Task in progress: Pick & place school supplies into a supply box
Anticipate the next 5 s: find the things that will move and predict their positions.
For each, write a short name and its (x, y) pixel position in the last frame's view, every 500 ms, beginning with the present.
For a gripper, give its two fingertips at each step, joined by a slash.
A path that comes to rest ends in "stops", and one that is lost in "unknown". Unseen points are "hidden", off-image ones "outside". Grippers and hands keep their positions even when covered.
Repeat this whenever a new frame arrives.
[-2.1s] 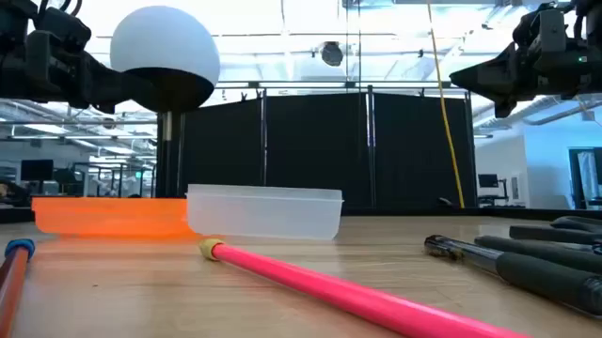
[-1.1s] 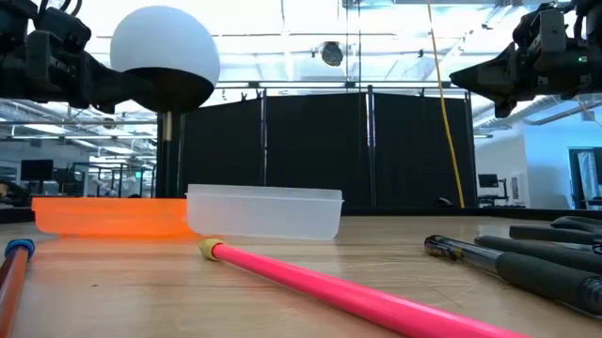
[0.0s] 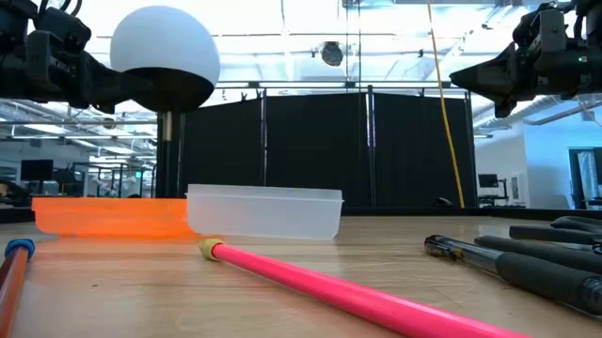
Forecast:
robot's left gripper: (153, 87)/(150, 85) (153, 87)/(150, 85) (153, 87)/(150, 85) (153, 87)/(150, 85) (153, 87)/(150, 85) (153, 88)/(151, 85) (153, 91)/(152, 86) (148, 71)/(148, 70) (64, 6)/(65, 5) outside outside
robot's right gripper: (457, 91)/(457, 91) (457, 91)/(457, 91) (457, 91)/(457, 91) (457, 91)/(457, 91) (457, 91)/(457, 91) (457, 91)/(457, 91) (457, 86)/(457, 86) (457, 76)/(457, 76) (457, 105)/(457, 105) (461, 95)/(461, 95) (464, 85)/(464, 85)

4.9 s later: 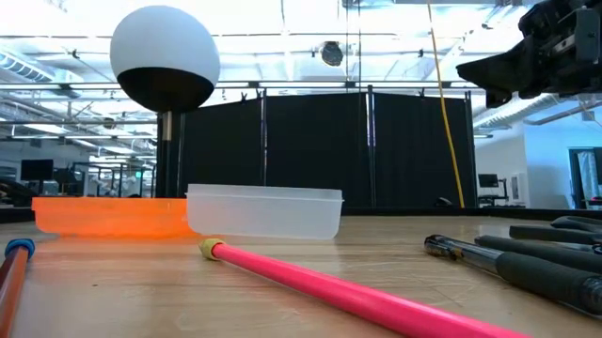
pink marker: hidden hidden hidden hidden hidden hidden hidden (100, 28) (159, 74) (257, 150) (233, 201)
robot's left gripper: outside outside outside outside outside outside outside outside (229, 66)/(234, 65) (245, 151)/(249, 151) (223, 209)/(228, 209)

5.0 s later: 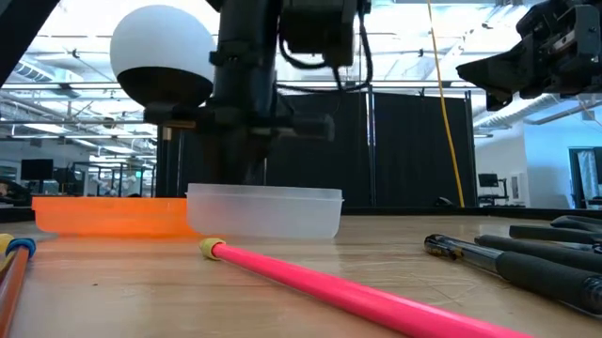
pink marker: (233, 201) (248, 221) (258, 225) (264, 227) stops
robot's left gripper: (223, 209)/(228, 209) (242, 219)/(254, 220) (263, 211)/(274, 211) (298, 54)/(305, 50) (193, 31)/(194, 31) (201, 14)/(200, 13) (147, 11)/(146, 10) (93, 40)/(91, 39) (94, 96)/(87, 93) (112, 76)/(106, 73) (124, 87)/(119, 85)
robot's right gripper: (463, 86)/(463, 86) (463, 82)/(463, 82) (463, 82)/(463, 82) (465, 93)/(465, 93) (475, 92)/(475, 92) (473, 77)/(473, 77) (463, 94)/(463, 94) (449, 102)/(449, 102) outside outside (177, 61)/(188, 71)

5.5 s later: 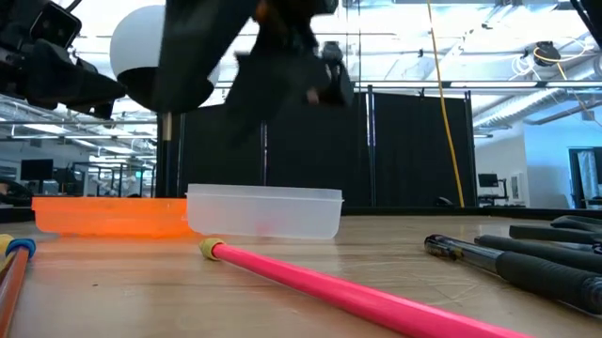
pink pencil with yellow eraser: (365, 300) (371, 299) (379, 271) (386, 243) (383, 243) (381, 196) (349, 114) (262, 81) (262, 173) (263, 173) (271, 176)
robot's left gripper: (123, 91)/(119, 89) (121, 100)/(116, 99) (121, 100)/(116, 99) (121, 100)/(116, 99) (121, 100)/(116, 99) (122, 98)/(117, 96) (120, 80)/(115, 77) (121, 80)/(116, 77) (120, 93)/(115, 90) (120, 94)/(115, 92) (119, 100)/(114, 98)
robot's right gripper: (149, 126)/(199, 159) (160, 215)/(205, 230) (202, 285)/(241, 287) outside outside (210, 233)/(214, 234) (188, 74)/(193, 78) (219, 55)/(222, 57) (253, 164)/(255, 165) (255, 164)/(257, 165) (263, 166)/(265, 168)

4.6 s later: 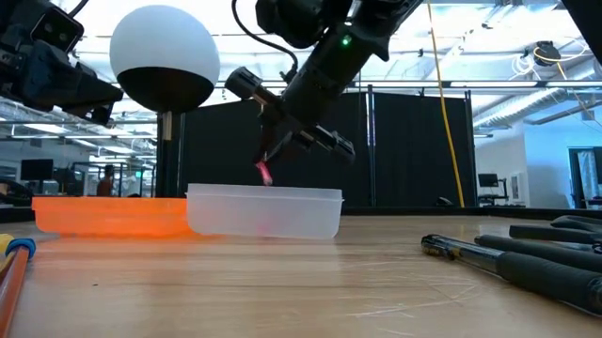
pink pencil with yellow eraser: (263, 173) (273, 177) (281, 184) (295, 210) (291, 212) (291, 218) hidden hidden hidden hidden hidden
robot's right gripper: (258, 164)/(260, 165) (262, 166)/(264, 167) (272, 175)/(274, 176) (284, 199)/(287, 200) (276, 199)/(286, 204) (272, 200)/(287, 206) (259, 145)/(277, 157) outside outside (159, 70)/(159, 70) outside

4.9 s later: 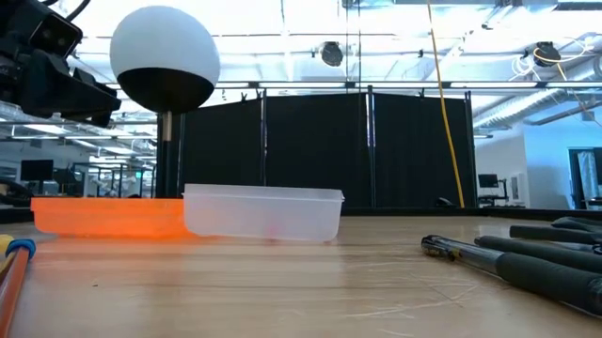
brown pencil with blue eraser: (12, 287) (12, 287) (12, 287) (12, 287) (12, 287) (12, 287) (12, 287) (6, 271) (81, 152) (194, 38) (279, 107)
robot's left gripper: (118, 104)/(113, 102) (136, 80)/(133, 78) (104, 132)/(98, 130) (82, 101)/(72, 97) (42, 142)/(20, 141) (92, 204)/(39, 209) (83, 229)/outside (36, 288)/outside (93, 218)/(85, 220) (219, 55)/(217, 56) (283, 112)/(282, 113)
robot's right gripper: outside (407, 45)/(407, 45) (434, 73)/(434, 73) (449, 63)/(449, 63) (453, 38)/(453, 38) (453, 37)/(453, 37) (453, 38)/(453, 38) (453, 39)/(453, 39) (453, 39)/(453, 39) (452, 46)/(452, 46) (451, 58)/(451, 58)

